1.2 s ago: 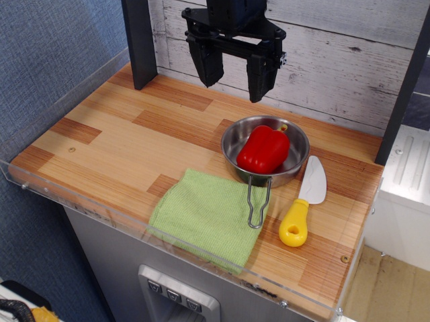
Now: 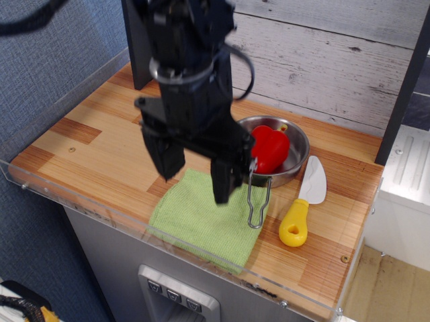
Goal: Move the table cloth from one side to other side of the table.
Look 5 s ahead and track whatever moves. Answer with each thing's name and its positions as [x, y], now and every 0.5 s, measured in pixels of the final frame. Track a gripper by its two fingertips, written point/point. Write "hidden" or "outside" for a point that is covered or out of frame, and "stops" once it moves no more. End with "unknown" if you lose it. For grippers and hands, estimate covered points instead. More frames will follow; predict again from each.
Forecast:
green cloth: [210, 216] [210, 216] [210, 216] [210, 216] [208, 215] [207, 215] [207, 215] [204, 213] [196, 205] [177, 191] [143, 176]
small steel pan: [265, 154] [265, 154] [265, 154] [265, 154] [265, 154] [265, 154] [265, 154] [265, 154] [264, 152] [262, 147] [262, 145]
red bell pepper: [264, 149] [264, 149] [264, 149] [264, 149] [264, 149] [264, 149] [264, 149] [264, 149] [262, 147] [259, 142] [259, 141]
black gripper: [170, 177]/[222, 202] [173, 191]/[223, 215] [179, 196]/[229, 222] [183, 207]/[230, 234] [182, 218]/[225, 244] [180, 220]/[222, 246] [182, 221]/[222, 247] [179, 220]/[218, 245] [170, 213]/[208, 237] [151, 198]/[186, 221] [118, 183]/[150, 204]

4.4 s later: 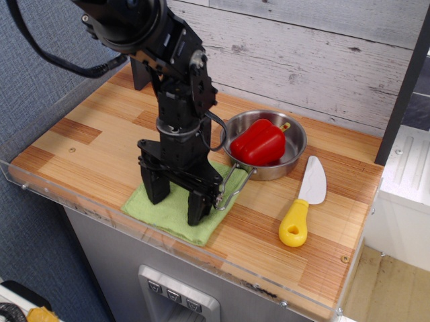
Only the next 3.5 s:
green cloth: [183, 194] [150, 179] [117, 165] [94, 160] [85, 162] stops
black gripper: [158, 201]/[193, 224] [125, 186]/[158, 207] [92, 171]/[122, 190] [67, 166]/[97, 183] [56, 151]/[88, 166] [66, 109]/[103, 125] [109, 70]/[153, 88] [177, 65]/[226, 86]

